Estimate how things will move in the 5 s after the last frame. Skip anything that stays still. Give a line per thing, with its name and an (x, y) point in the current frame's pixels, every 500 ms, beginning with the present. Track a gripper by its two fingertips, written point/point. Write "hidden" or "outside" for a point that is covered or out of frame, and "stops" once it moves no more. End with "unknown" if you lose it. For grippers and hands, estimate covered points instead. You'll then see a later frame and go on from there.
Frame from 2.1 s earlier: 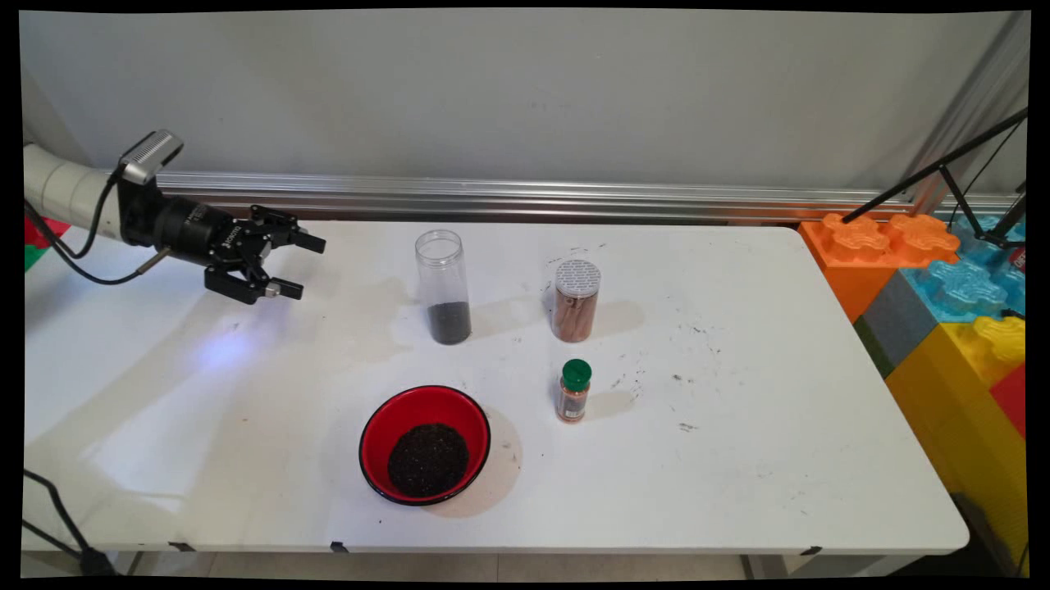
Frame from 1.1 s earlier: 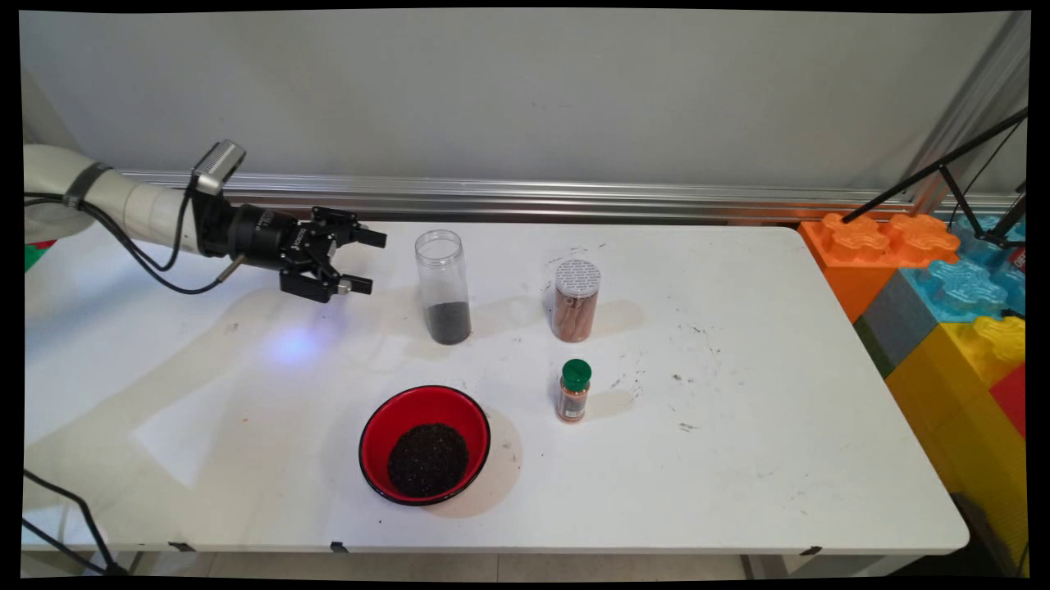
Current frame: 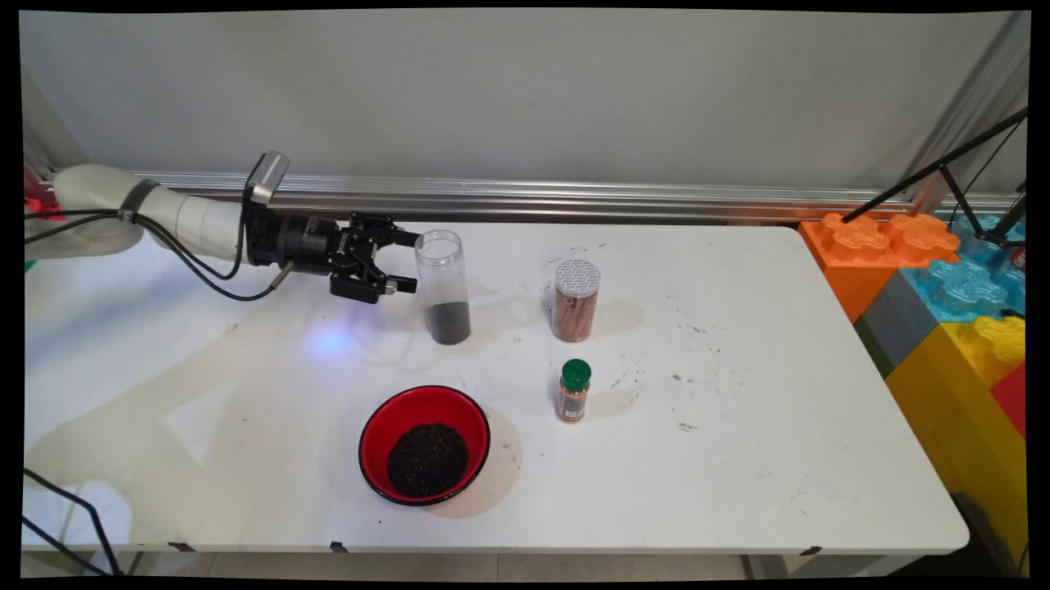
clear plastic jar of dark grains: (445, 288) (445, 288) (445, 288) (445, 289) (445, 288) (445, 267) (450, 248) (450, 256) (448, 266) (446, 279) (444, 292)
black two-finger gripper: (422, 241)/(415, 287) (435, 242)/(429, 287) (448, 244)/(444, 288) (456, 248)/(454, 287) (459, 249)/(461, 282) (455, 226)/(459, 261) (460, 208)/(464, 243) (461, 218)/(463, 261) (461, 232)/(461, 279) (462, 252)/(455, 300) (461, 273)/(449, 321)

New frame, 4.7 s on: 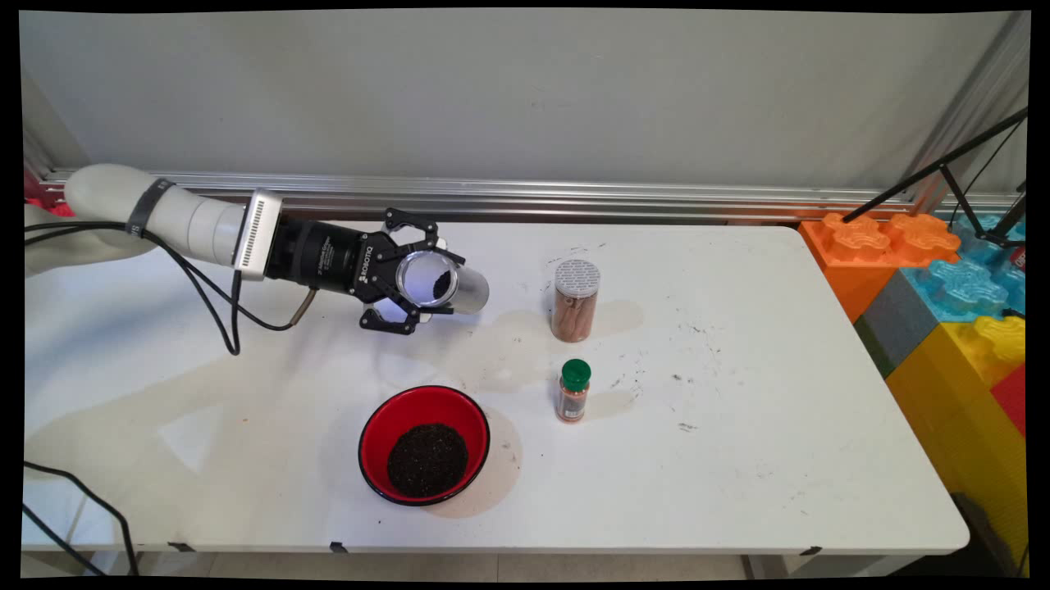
clear plastic jar of dark grains: (445, 285) (443, 297) (446, 302) (450, 301) (453, 302) (452, 312) (453, 321) (458, 326) (463, 325) (470, 320) (474, 317)
black two-finger gripper: (463, 261)/(453, 310) (459, 283)/(446, 330) (458, 292)/(446, 339) (462, 297)/(450, 342) (465, 305)/(451, 345) (460, 321)/(447, 354) (458, 337)/(445, 363) (460, 346)/(448, 367) (464, 348)/(452, 366) (467, 345)/(456, 362) (470, 345)/(459, 360)

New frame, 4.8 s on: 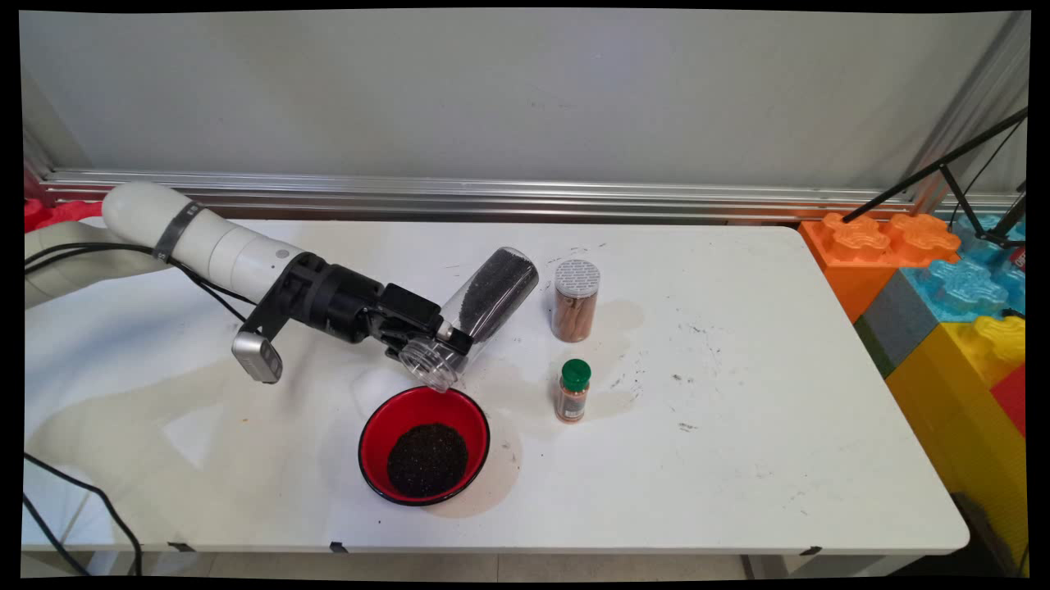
black two-finger gripper: (469, 344)/(458, 361) (471, 346)/(461, 359) (469, 351)/(461, 361) (464, 359)/(458, 365) (458, 365)/(456, 369) (451, 371)/(454, 371) (448, 375)/(454, 372) stops

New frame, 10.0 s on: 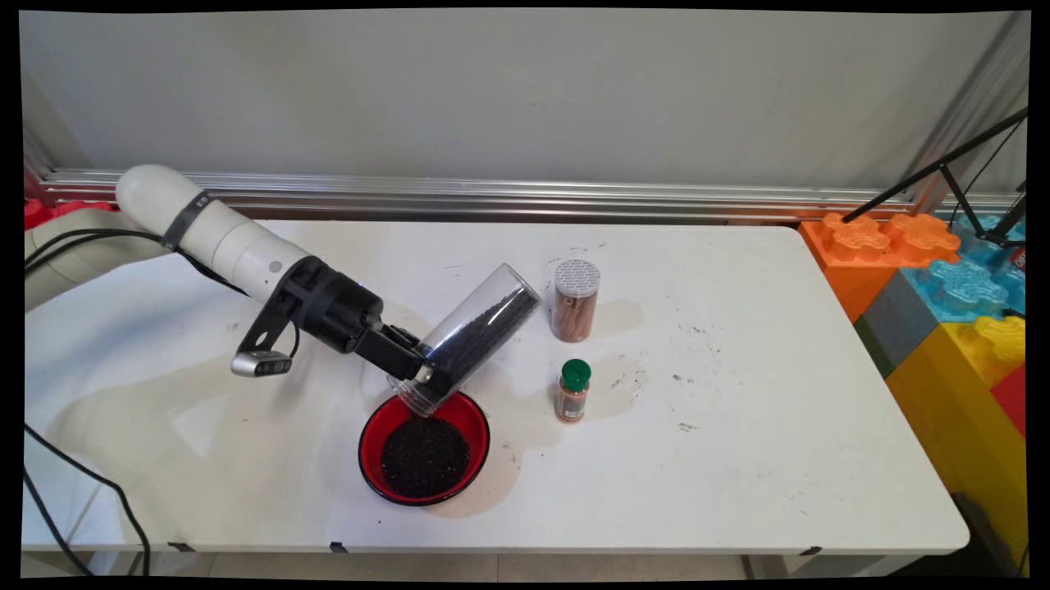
clear plastic jar of dark grains: (468, 338) (468, 334) (469, 325) (467, 321) (465, 316) (464, 311) (463, 308) (462, 306) (460, 305) stops
black two-finger gripper: (443, 382)/(454, 370) (447, 376)/(454, 370) (451, 359)/(450, 364) (456, 348)/(448, 360) (462, 335)/(450, 358) (468, 321)/(453, 355) (472, 309)/(456, 351) (474, 302)/(457, 348) (474, 297)/(456, 345) (475, 290)/(457, 340) (477, 281)/(460, 331)

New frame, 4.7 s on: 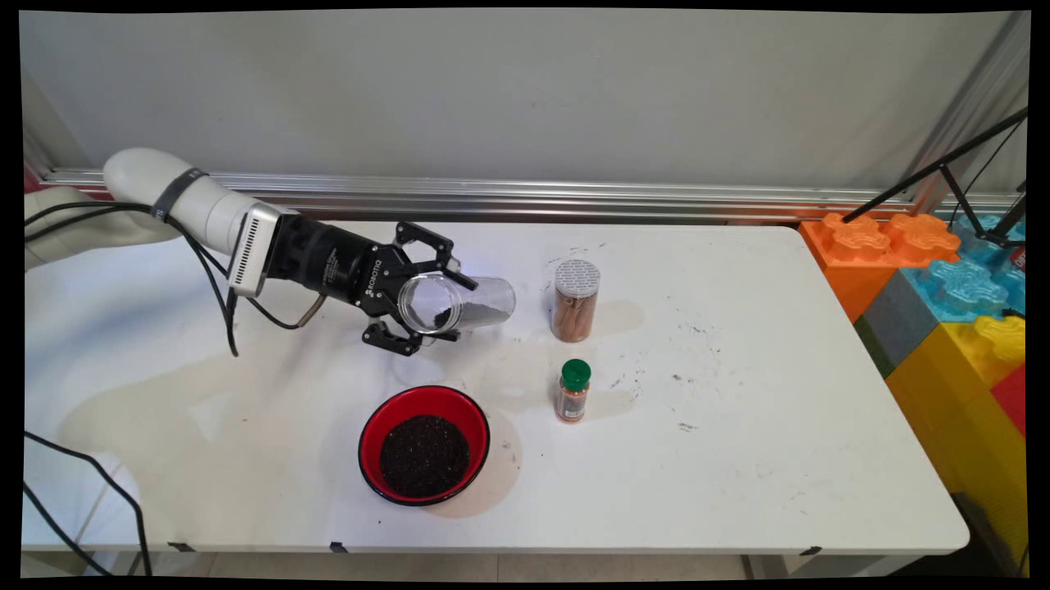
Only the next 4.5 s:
clear plastic jar of dark grains: (459, 302) (460, 295) (461, 288) (463, 275) (463, 264) (461, 258) (458, 254) (455, 255) (451, 267) (451, 278)
black two-finger gripper: (476, 287)/(458, 336) (479, 277)/(462, 326) (482, 267)/(465, 316) (484, 247)/(470, 295) (483, 232)/(474, 278) (477, 223)/(473, 266) (471, 217)/(471, 255) (466, 218)/(469, 252) (463, 229)/(466, 262) (464, 239)/(467, 273)

